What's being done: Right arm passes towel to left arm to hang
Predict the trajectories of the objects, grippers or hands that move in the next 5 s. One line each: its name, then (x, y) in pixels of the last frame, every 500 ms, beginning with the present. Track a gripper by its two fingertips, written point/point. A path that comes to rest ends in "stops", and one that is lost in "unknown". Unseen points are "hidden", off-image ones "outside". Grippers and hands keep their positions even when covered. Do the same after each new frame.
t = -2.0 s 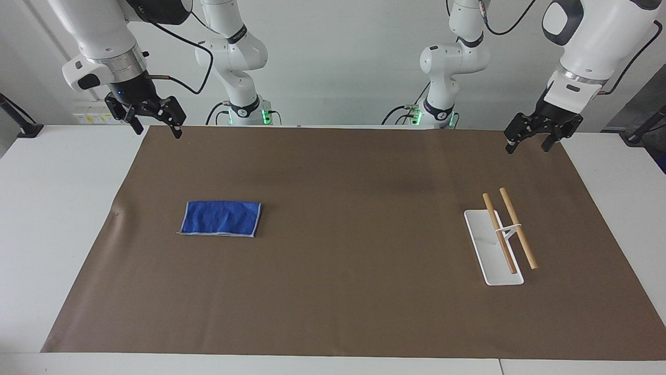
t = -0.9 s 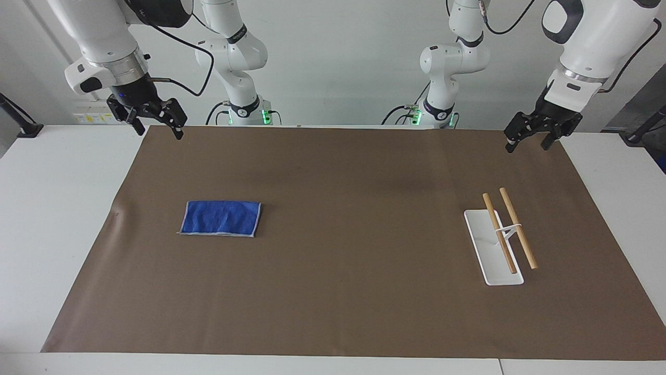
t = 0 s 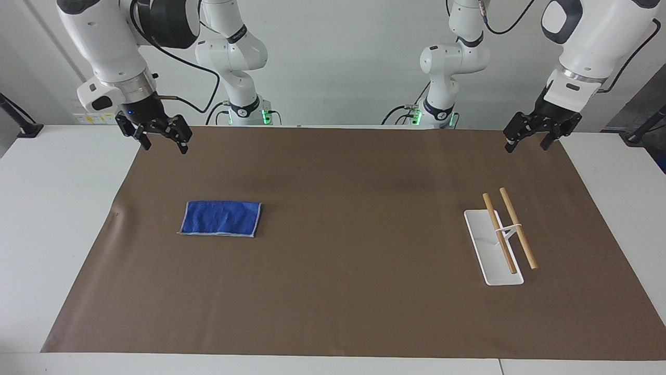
blue towel: (221, 219) (221, 219) (221, 219) (221, 219) (221, 219) (222, 219) (227, 222) (253, 214) (318, 195) (376, 178) (402, 169)
robot's left gripper: (511, 150)/(543, 147) (511, 150)/(543, 147) (510, 150)/(543, 147) (510, 150)/(543, 147) (510, 150)/(542, 147) (509, 150)/(542, 147) (509, 150)/(542, 147) (507, 154)/(536, 148) (508, 163)/(529, 150) (505, 172)/(511, 154) (483, 176)/(481, 158)
robot's right gripper: (150, 149)/(184, 153) (187, 199)/(218, 200) (201, 219)/(230, 219) (200, 218)/(228, 216) (200, 218)/(228, 216) (209, 220)/(220, 219) (215, 220)/(216, 219) (242, 209)/(243, 209) (308, 192)/(309, 192) (365, 174)/(366, 174) (393, 167)/(393, 168)

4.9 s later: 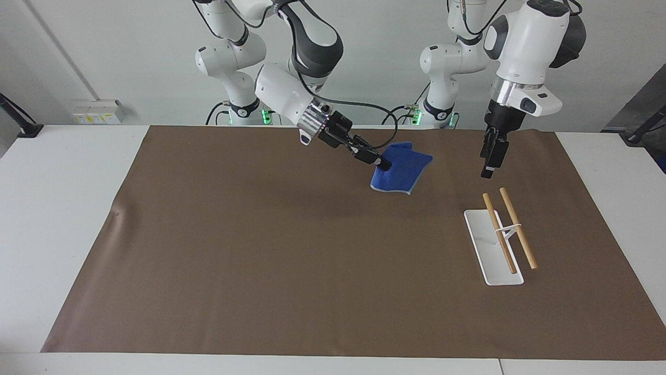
blue towel: (401, 169) (412, 169) (413, 169) (413, 169) (413, 169) (416, 170) (417, 170) (418, 171) (420, 179) (435, 182) (449, 190)
robot's left gripper: (486, 176)/(484, 158) (462, 172)/(457, 155) (449, 170)/(442, 153) (445, 174)/(438, 157) (443, 175)/(437, 163) (438, 172)/(437, 169) (438, 171)/(438, 171) (438, 171)/(438, 171) (439, 172)/(439, 171) (451, 177)/(452, 177) (469, 187)/(469, 187)
robot's right gripper: (389, 167)/(389, 168) (400, 169)/(400, 170) (401, 168)/(401, 169) (401, 168)/(401, 169) (401, 169)/(401, 169) (404, 167)/(404, 167) (405, 166)/(405, 167) (404, 166)/(404, 168) (379, 179)/(385, 181) (338, 205)/(355, 198) (310, 221)/(337, 210)

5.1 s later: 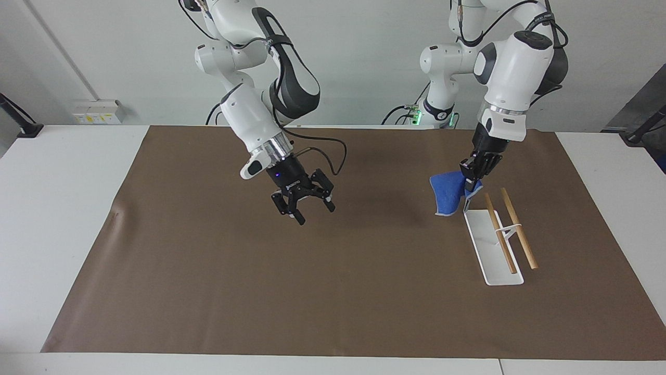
blue towel: (452, 192) (461, 206) (478, 214) (490, 220) (501, 221) (506, 221) (509, 219) (508, 216) (503, 215) stops
robot's left gripper: (470, 190)/(471, 190) (485, 206)/(486, 206) (497, 214)/(497, 214) (510, 222)/(510, 221) (525, 222)/(526, 222) (532, 221)/(533, 221) (538, 218)/(539, 218) (539, 209)/(539, 209) (528, 203)/(529, 203) stops
robot's right gripper: (305, 223)/(332, 211) (263, 227)/(294, 214) (219, 205)/(256, 194) (194, 173)/(234, 169) (164, 148)/(205, 149) (145, 131)/(183, 136) (147, 131)/(183, 136) (147, 130)/(183, 135) (140, 133)/(176, 137) stops

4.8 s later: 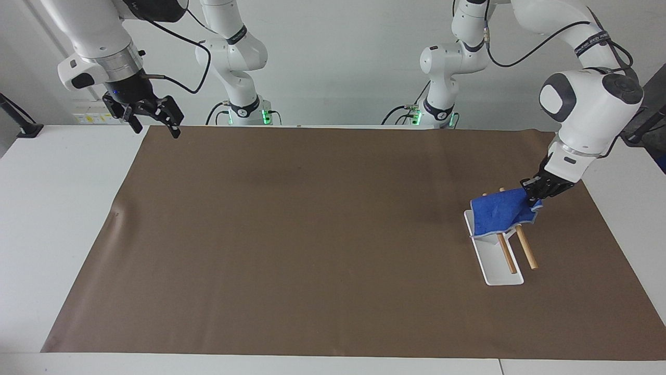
robot's left gripper: (532, 205)/(532, 205) (521, 205)/(521, 205) (515, 200)/(517, 200) (509, 200)/(533, 198) (515, 198)/(546, 196) (522, 194)/(553, 192) (526, 182)/(558, 180) (520, 165)/(553, 165) (516, 153)/(549, 153) (514, 143)/(549, 144) (517, 132)/(555, 133)

